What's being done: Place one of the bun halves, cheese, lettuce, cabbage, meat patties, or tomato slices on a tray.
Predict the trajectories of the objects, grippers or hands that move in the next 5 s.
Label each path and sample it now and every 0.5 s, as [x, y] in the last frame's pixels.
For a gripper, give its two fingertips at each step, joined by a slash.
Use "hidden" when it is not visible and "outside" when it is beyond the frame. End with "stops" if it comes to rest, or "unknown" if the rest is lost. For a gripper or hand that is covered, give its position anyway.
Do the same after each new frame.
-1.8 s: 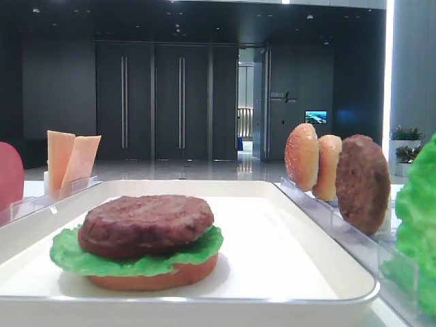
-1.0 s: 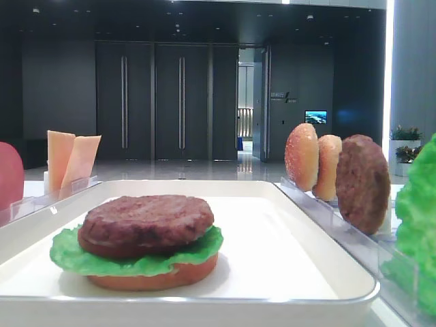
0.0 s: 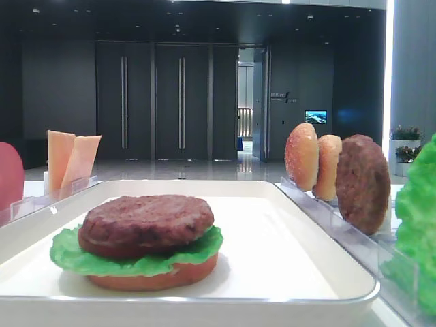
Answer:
robot's left gripper: outside outside outside outside outside/[10, 47] outside/[42, 83] [18, 87]/[63, 85] [54, 108]/[99, 105] [58, 115]/[103, 111] [67, 115]/[112, 110] [72, 129]/[116, 125]

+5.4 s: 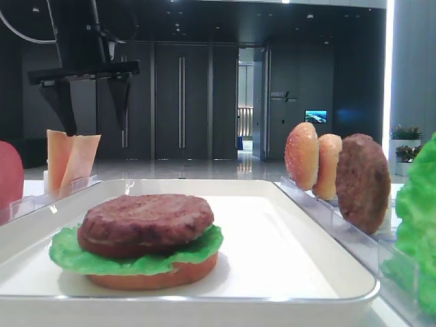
orange cheese slice: [80, 166] [80, 166] [80, 166] [79, 166] [79, 166] [79, 165] [79, 162] [76, 141] [74, 101] [66, 60] [71, 39]
robot's left gripper: [77, 135]/[120, 131] [79, 143]/[119, 139] [77, 151]/[116, 148] [73, 151]/[102, 150] [74, 151]/[98, 150] [78, 151]/[87, 151] [80, 151]/[82, 151] [74, 127]/[76, 127] [67, 89]/[69, 89] [64, 40]/[67, 39] [57, 14]/[60, 13]

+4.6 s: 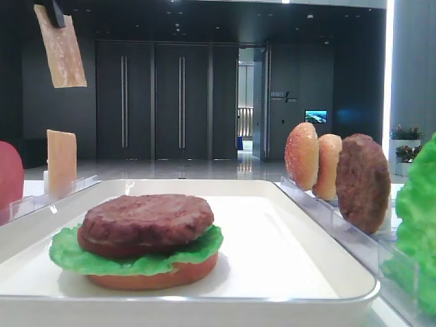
orange cheese slice: [61, 49] [75, 35] [100, 66] [159, 98] [199, 127] [189, 146] [174, 153] [171, 159] [169, 164] [166, 165] [157, 169]
robot's left gripper: [53, 34]/[56, 33] [60, 9]/[62, 8] [70, 40]/[73, 38] [146, 74]/[150, 71] [179, 109]/[183, 105] [169, 115]/[172, 111] [152, 124]/[155, 120] [159, 117]/[162, 114] [148, 136]/[151, 133] [146, 142]/[149, 138] [134, 148]/[137, 145]

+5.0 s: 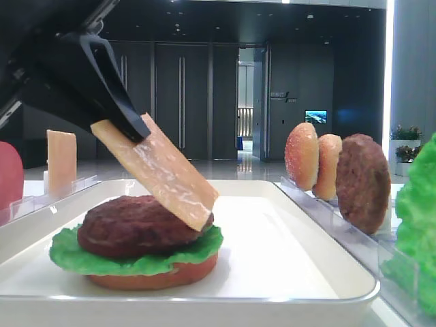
orange cheese slice: [157, 169] [146, 164] [140, 174] [135, 192] [132, 204] stops
robot's left gripper: [134, 148]/[137, 145] [124, 145]/[129, 140] [103, 162]/[143, 124] [58, 167]/[120, 117] outside/[53, 97] outside outside outside outside outside outside

